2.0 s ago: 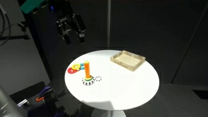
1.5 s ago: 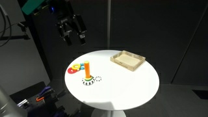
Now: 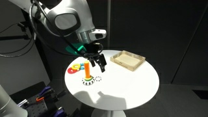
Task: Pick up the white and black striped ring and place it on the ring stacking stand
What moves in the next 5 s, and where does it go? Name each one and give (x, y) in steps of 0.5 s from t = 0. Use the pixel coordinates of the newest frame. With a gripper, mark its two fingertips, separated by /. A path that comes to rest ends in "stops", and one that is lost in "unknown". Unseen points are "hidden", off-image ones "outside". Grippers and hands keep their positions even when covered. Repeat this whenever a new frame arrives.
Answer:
gripper: (103, 72)/(94, 67) (103, 72)/(95, 66) (104, 76)/(97, 71) (104, 82)/(97, 76) (103, 84)/(98, 77) (103, 83)/(99, 76) (103, 83)/(100, 76) (102, 82)/(98, 75) stops

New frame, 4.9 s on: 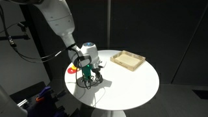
white and black striped ring: (98, 79) (98, 79) (98, 79) (101, 74) (102, 69) (98, 62) (92, 58) (89, 57) (87, 58) (87, 59) (87, 60)
gripper: (101, 82)/(97, 75) (101, 82)/(96, 76) (101, 82)/(98, 78) (104, 79)/(101, 75) (105, 72)/(101, 68) (101, 65)/(97, 61) (95, 59)/(91, 56) (91, 59)/(87, 56) (89, 59)/(84, 56) (89, 61)/(84, 58) (90, 62)/(85, 59)

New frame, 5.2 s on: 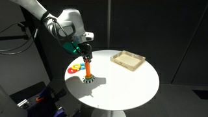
white and black striped ring: (87, 61) (88, 60) (88, 60) (88, 60) (87, 60) (86, 60) (86, 61) (87, 65) (88, 77) stops
gripper: (90, 63)/(85, 60) (90, 62)/(85, 59) (91, 62)/(86, 59) (90, 62)/(85, 59) (90, 61)/(85, 58) (89, 62)/(84, 59) (88, 63)/(84, 60) (89, 64)/(83, 61) (87, 66)/(80, 62) (86, 66)/(79, 62) (82, 62)/(74, 58)

